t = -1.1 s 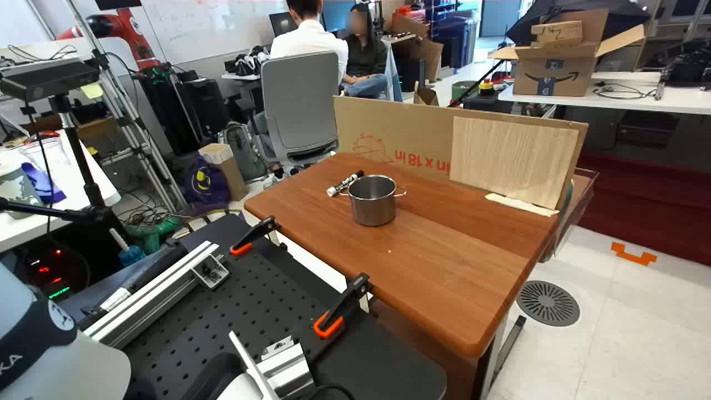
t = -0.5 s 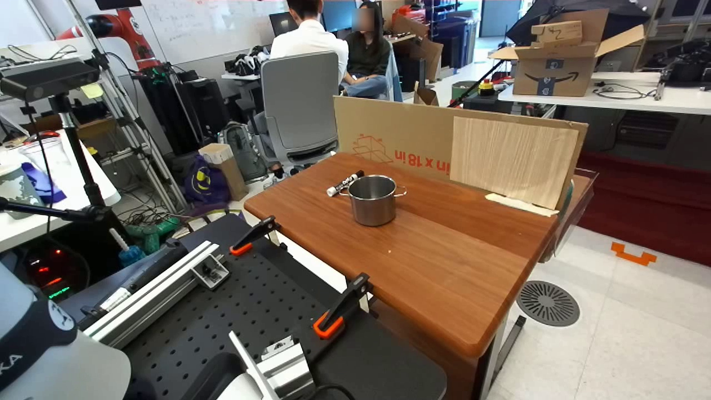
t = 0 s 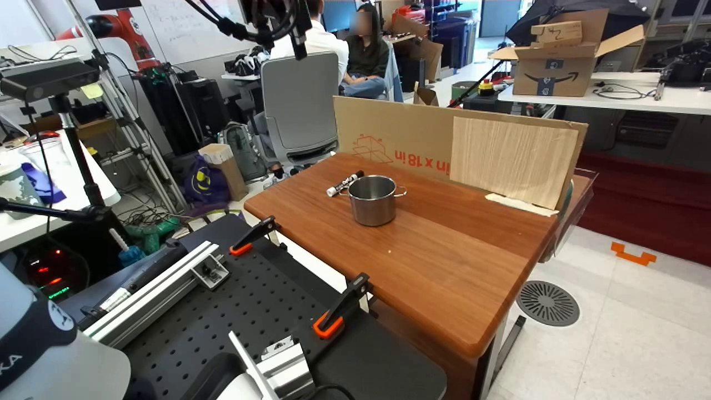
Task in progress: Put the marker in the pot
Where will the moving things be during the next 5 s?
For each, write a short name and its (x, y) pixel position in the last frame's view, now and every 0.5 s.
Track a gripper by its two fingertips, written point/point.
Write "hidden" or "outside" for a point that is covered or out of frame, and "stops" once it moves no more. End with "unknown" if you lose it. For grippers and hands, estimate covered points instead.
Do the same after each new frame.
black and white marker: (345, 183) (345, 183) (345, 183) (345, 183) (345, 183) (345, 183) (345, 183) (346, 182) (349, 170) (356, 145) (369, 136)
gripper: (301, 55)/(271, 47) (335, 108)/(311, 100) (356, 131)/(334, 123) (365, 152)/(344, 144) (364, 167)/(343, 159) (367, 175)/(346, 167) (367, 182)/(350, 176) (359, 179)/(355, 178) (364, 171)/(359, 170) (370, 136)/(365, 135) (386, 124)/(380, 123)

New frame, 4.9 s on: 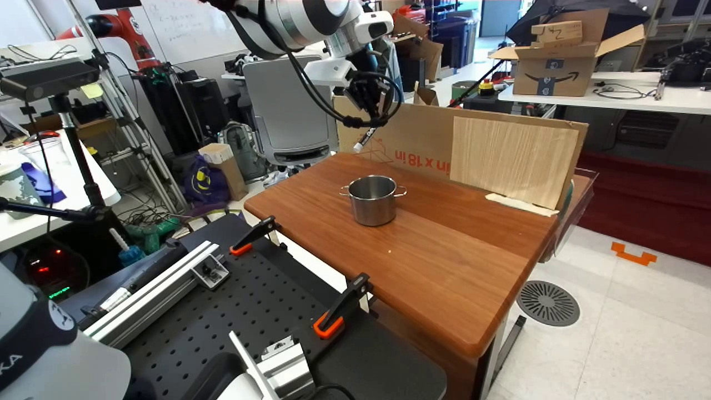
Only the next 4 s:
black and white marker: (368, 136) (377, 141) (380, 153) (378, 168) (375, 176) (375, 182) (377, 187) stops
gripper: (383, 123)/(378, 122) (393, 127)/(387, 126) (395, 133)/(389, 133) (393, 149)/(387, 148) (389, 157)/(383, 156) (388, 162)/(381, 162) (390, 167)/(379, 166) (397, 164)/(368, 163) (395, 155)/(362, 154)

